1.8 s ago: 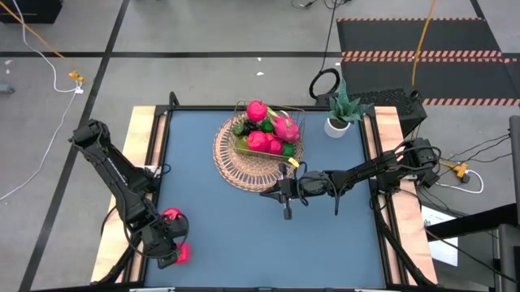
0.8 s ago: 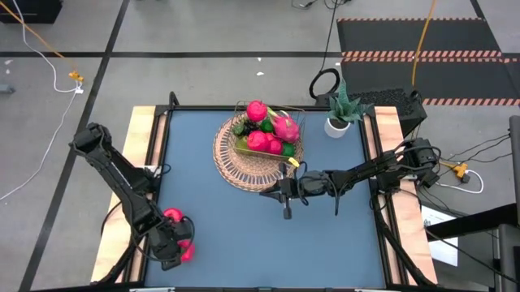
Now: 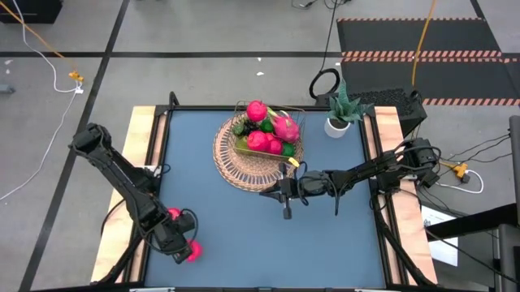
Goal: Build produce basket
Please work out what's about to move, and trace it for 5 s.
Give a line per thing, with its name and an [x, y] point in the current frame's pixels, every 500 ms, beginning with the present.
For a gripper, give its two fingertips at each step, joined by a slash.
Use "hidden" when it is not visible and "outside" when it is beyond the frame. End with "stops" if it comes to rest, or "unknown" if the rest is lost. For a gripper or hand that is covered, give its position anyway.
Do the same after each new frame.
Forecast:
red bell pepper: [192, 251] [196, 254] [195, 254] [195, 255] [195, 255] [195, 257] [214, 242] [237, 173] [241, 141] [241, 131] [242, 134]
robot's left gripper: [183, 250]/[183, 250] [185, 249]/[185, 250] [190, 253]/[189, 258] [198, 246]/[196, 252] [197, 250]/[194, 256] [198, 255]/[195, 261] [214, 243]/[213, 246] [238, 174]/[239, 177] [243, 127]/[244, 129] [237, 129]/[242, 134] [244, 143]/[250, 153]

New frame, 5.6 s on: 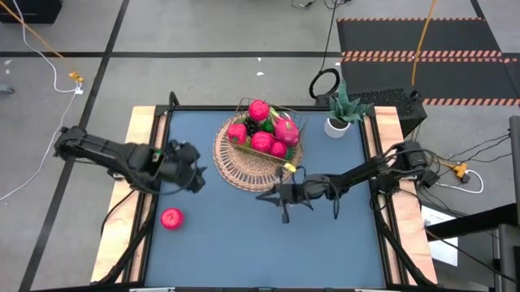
robot's left gripper: [200, 155]/[207, 166] [181, 205]/[186, 216] [169, 216]/[174, 228] [169, 216]/[170, 219] [171, 217]/[171, 217] [182, 203]/[183, 203] [216, 185]/[216, 185] [190, 196]/[192, 199] [172, 210]/[177, 216] [168, 216]/[173, 221] [169, 215]/[174, 220]
robot's right gripper: [256, 196]/[256, 196] [222, 211]/[222, 206] [223, 215]/[222, 208] [223, 215]/[222, 208] [223, 215]/[222, 208] [226, 217]/[226, 210] [235, 211]/[235, 205] [237, 213]/[237, 206] [232, 207]/[231, 201] [227, 204]/[226, 197] [223, 203]/[222, 196]

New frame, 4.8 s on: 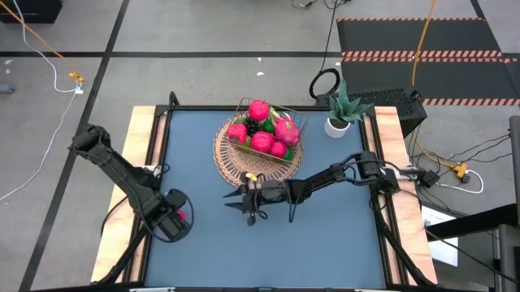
red apple: [175, 217] [174, 217] [180, 210] [191, 200] [252, 150] [275, 125] [276, 114] stops
robot's left gripper: [169, 215]/[174, 220] [169, 215]/[174, 219] [171, 218]/[172, 219] [186, 200]/[186, 201] [244, 151]/[244, 151] [278, 122]/[278, 123] [269, 117]/[270, 119] [264, 123]/[267, 130] [243, 153]/[245, 161] [214, 151]/[217, 158] [205, 149]/[207, 155]
robot's right gripper: [224, 203]/[223, 197] [223, 203]/[222, 196] [223, 203]/[222, 196] [225, 209]/[224, 202] [234, 236]/[232, 230] [241, 218]/[240, 212] [246, 214]/[246, 208] [267, 192]/[270, 187] [317, 178]/[317, 178] [320, 183]/[320, 183] [320, 183]/[320, 183]

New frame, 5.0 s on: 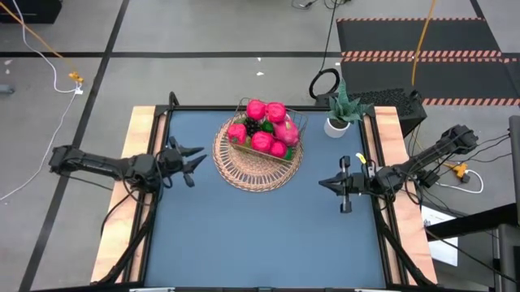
robot's right gripper: [320, 183]/[320, 183] [321, 181]/[321, 181] [322, 183]/[322, 183] [330, 178]/[330, 178] [333, 189]/[333, 189] [333, 185]/[333, 185] [321, 178]/[321, 178] [325, 182]/[325, 182] stops

